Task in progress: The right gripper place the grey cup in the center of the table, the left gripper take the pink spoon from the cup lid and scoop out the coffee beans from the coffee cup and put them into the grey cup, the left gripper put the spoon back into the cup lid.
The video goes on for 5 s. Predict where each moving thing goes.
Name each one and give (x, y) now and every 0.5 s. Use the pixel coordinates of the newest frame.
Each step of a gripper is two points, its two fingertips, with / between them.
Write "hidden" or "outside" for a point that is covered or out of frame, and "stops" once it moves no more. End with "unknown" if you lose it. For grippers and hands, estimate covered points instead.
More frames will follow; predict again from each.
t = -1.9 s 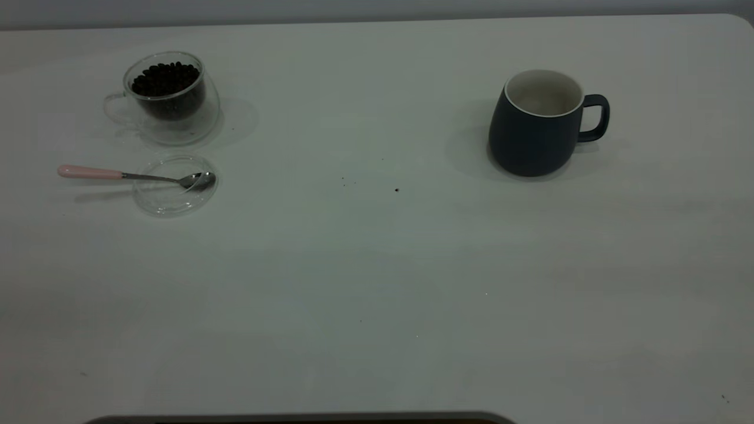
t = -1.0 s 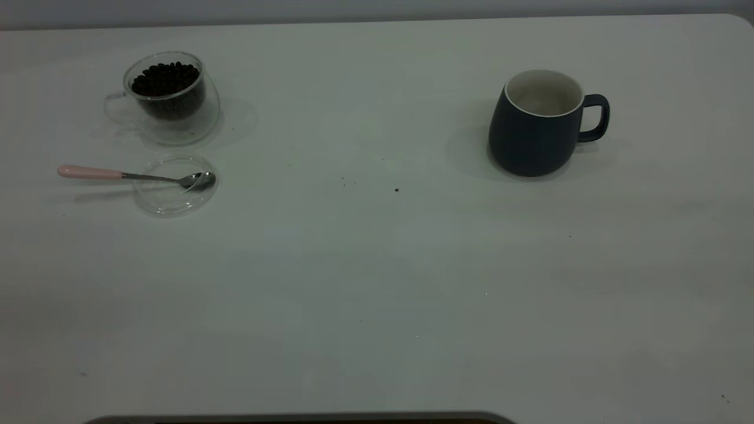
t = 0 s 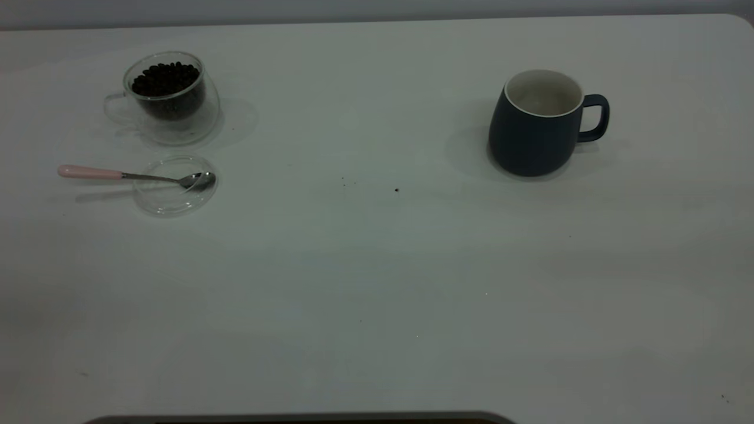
dark grey mug: (543, 122) (543, 122) (543, 122) (543, 122) (523, 120) (447, 120) (392, 123) (385, 125) (379, 127) stops
robot's right gripper: outside outside outside (640, 86)/(639, 46) (588, 139)/(586, 101) (478, 131)/(481, 94) (429, 129)/(432, 92) (533, 90)/(568, 76) outside outside outside

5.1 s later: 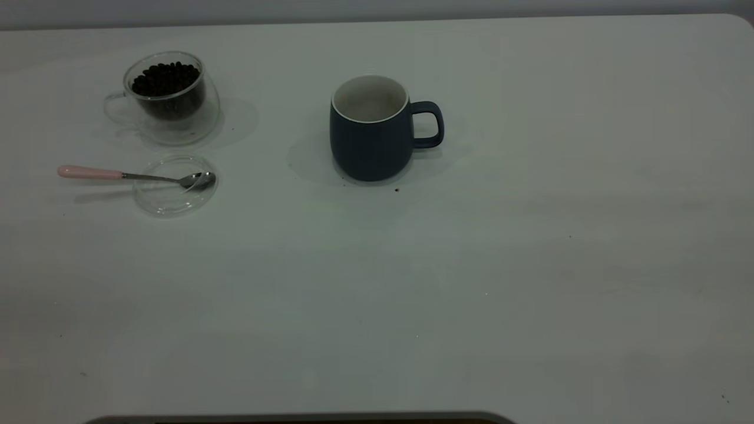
robot's left gripper: outside outside outside outside outside outside outside outside/(7, 148) (52, 187)/(75, 165) (77, 169)/(98, 147) (90, 186)/(109, 161)

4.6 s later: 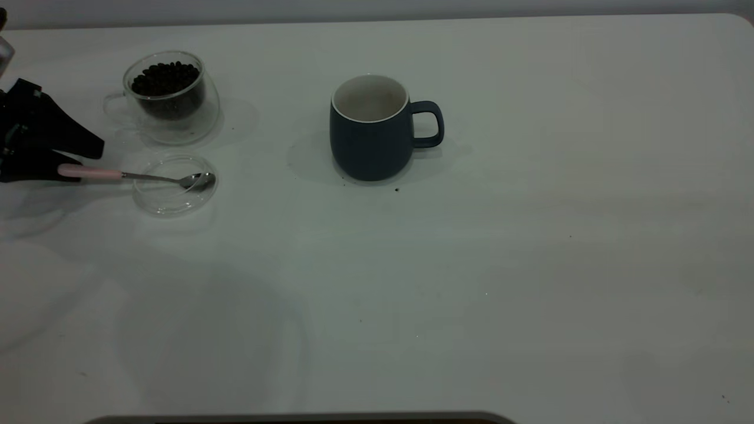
pink-handled spoon: (137, 177) (137, 177) (140, 175) (126, 142) (113, 108) (99, 51) (103, 46) (114, 69) (118, 76) stops
robot's left gripper: (78, 171)/(100, 148) (90, 186)/(109, 161) (96, 179)/(104, 168) (99, 162)/(103, 155) (80, 140)/(82, 134) (50, 15)/(51, 9) (62, 42)/(65, 37) (74, 60)/(77, 55) (80, 71)/(82, 66) (88, 83)/(90, 77) (74, 81)/(76, 75)

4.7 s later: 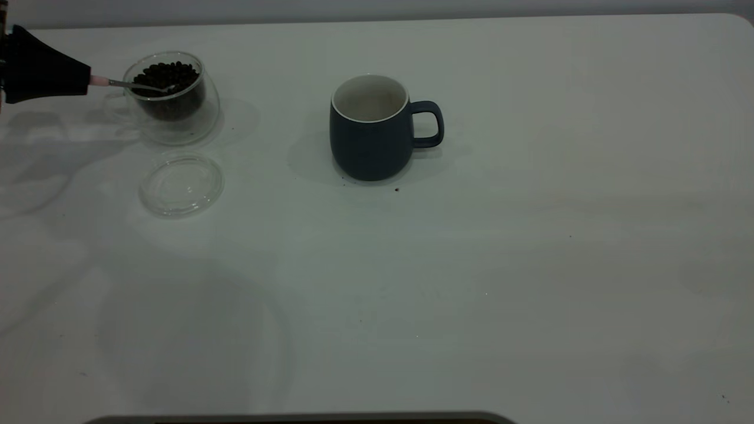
pink-handled spoon: (121, 84) (116, 77) (111, 71) (106, 65) (104, 57) (120, 42) (177, 39) (244, 41) (269, 44) (283, 48) (298, 52)
robot's left gripper: (85, 82)/(86, 75) (75, 77)/(76, 70) (72, 64)/(72, 57) (67, 65)/(67, 57) (65, 62)/(66, 54) (73, 43)/(74, 35) (146, 33)/(146, 25) (210, 36)/(212, 28) (263, 44)/(265, 36) (268, 45)/(270, 39) (268, 45)/(269, 42)

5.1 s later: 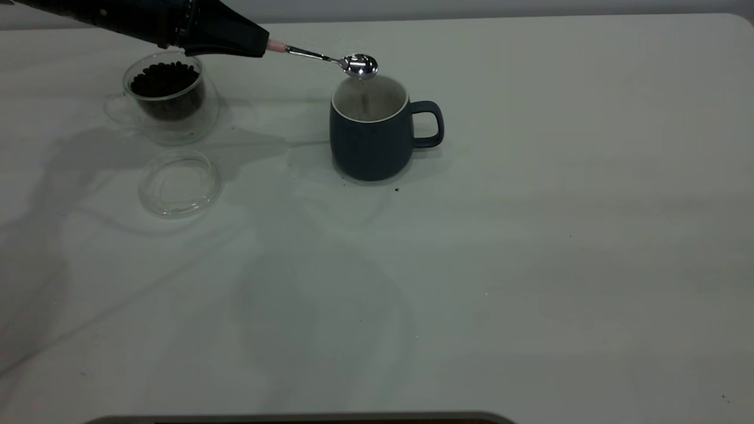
pink-handled spoon: (302, 53) (270, 21) (251, 2) hidden (137, 80) (103, 137) (117, 171) (123, 173) (132, 176) (142, 180) (144, 181)
robot's left gripper: (268, 44)/(269, 42) (258, 26)/(259, 23) outside outside (70, 48)/(70, 41) (59, 139)/(59, 133) (72, 174)/(73, 169) (81, 178)/(83, 173) (81, 181)/(84, 172) (77, 183)/(84, 163) (72, 179)/(81, 147)

